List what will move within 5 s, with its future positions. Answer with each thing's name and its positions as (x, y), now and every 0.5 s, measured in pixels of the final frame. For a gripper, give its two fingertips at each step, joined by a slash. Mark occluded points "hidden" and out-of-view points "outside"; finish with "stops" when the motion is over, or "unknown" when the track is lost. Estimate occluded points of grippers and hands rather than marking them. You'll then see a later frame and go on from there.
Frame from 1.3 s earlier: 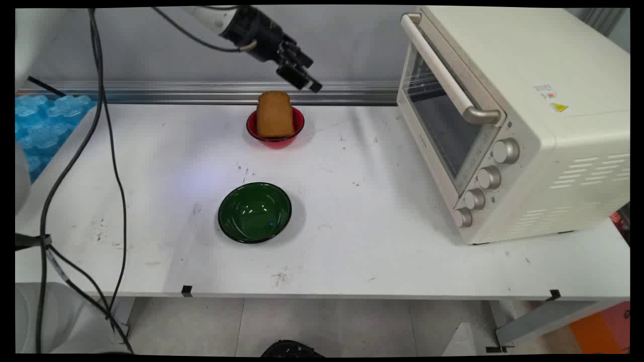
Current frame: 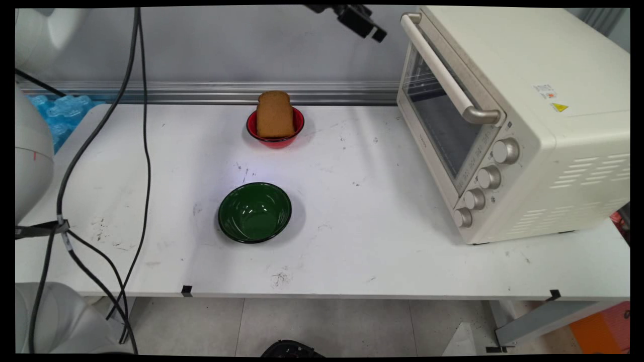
toaster oven glass door: (445, 102) (445, 102) (445, 102) (445, 102) (444, 102) (441, 102) (435, 104) (428, 106) (419, 111) (407, 116) (397, 124)
black robot gripper: (381, 37)/(369, 13) (406, 26)/(392, 3) (424, 32)/(408, 10) (438, 42)/(421, 21) (443, 51)/(429, 34) (438, 58)/(429, 46) (425, 62)/(417, 52) (410, 69)/(402, 58) (392, 82)/(385, 71) (375, 99)/(368, 88) (362, 115)/(356, 104)

